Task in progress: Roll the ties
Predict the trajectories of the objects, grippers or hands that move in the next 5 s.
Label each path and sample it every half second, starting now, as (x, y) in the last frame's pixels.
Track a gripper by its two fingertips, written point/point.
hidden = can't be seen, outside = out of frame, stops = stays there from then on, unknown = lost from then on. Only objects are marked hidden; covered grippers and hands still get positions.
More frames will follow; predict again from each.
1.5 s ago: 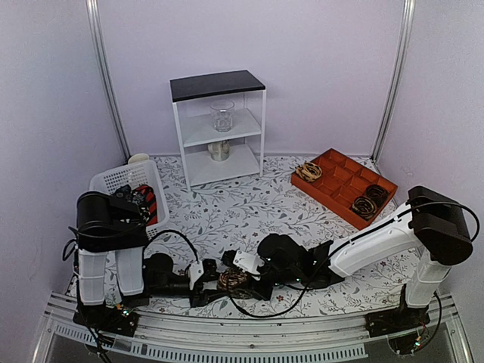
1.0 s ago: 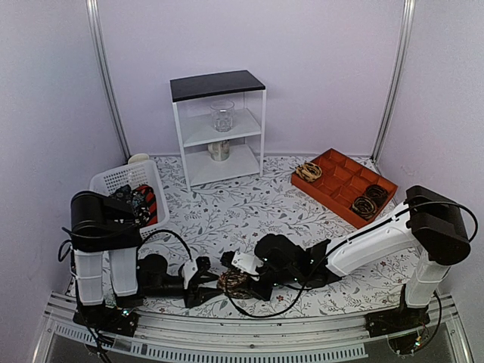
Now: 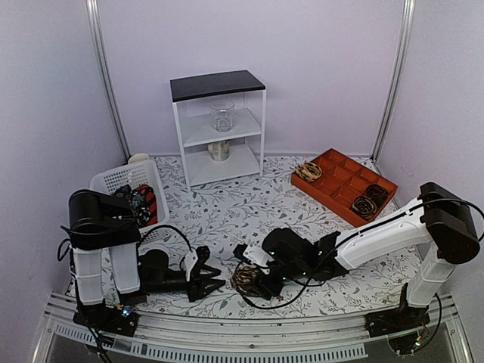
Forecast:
rolled brown patterned tie: (248, 281) (249, 280) (249, 278) (251, 277) (254, 276) (270, 262) (305, 212) (324, 176) (324, 178) (323, 181) (325, 184)
robot's left gripper: (220, 273)/(225, 282) (225, 273)/(229, 282) (222, 272)/(226, 282) (218, 271)/(223, 280) (217, 270)/(222, 280) (215, 264)/(221, 274) (221, 227)/(239, 247) (213, 226)/(234, 245) (214, 230)/(235, 249) stops
robot's right gripper: (246, 289)/(256, 270) (243, 288)/(253, 267) (246, 283)/(253, 270) (245, 282)/(258, 270) (245, 282)/(256, 274) (263, 265)/(270, 261) (300, 210)/(308, 209) (321, 166)/(327, 168) (315, 162)/(320, 166) (320, 174)/(325, 178) (323, 177)/(328, 181)

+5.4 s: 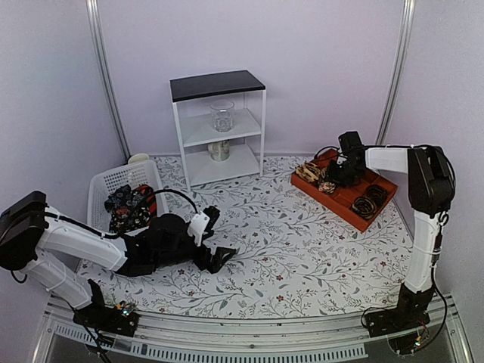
robot's left gripper: (213, 233)/(234, 251) (212, 233)/(234, 252) (212, 232)/(234, 250) (211, 232)/(233, 251) (209, 232)/(232, 250) (208, 231)/(231, 249) (204, 229)/(227, 247) (204, 229)/(227, 246) (204, 230)/(227, 247) (207, 227)/(231, 244) (194, 201)/(224, 209)
robot's right gripper: (327, 179)/(333, 181) (328, 179)/(335, 180) (325, 183)/(332, 183) (325, 186)/(332, 186) (323, 189)/(330, 189) (322, 189)/(330, 189) (318, 188)/(331, 189) (317, 186)/(334, 187) (317, 186)/(338, 186) (320, 181)/(343, 182) (322, 170)/(349, 175)

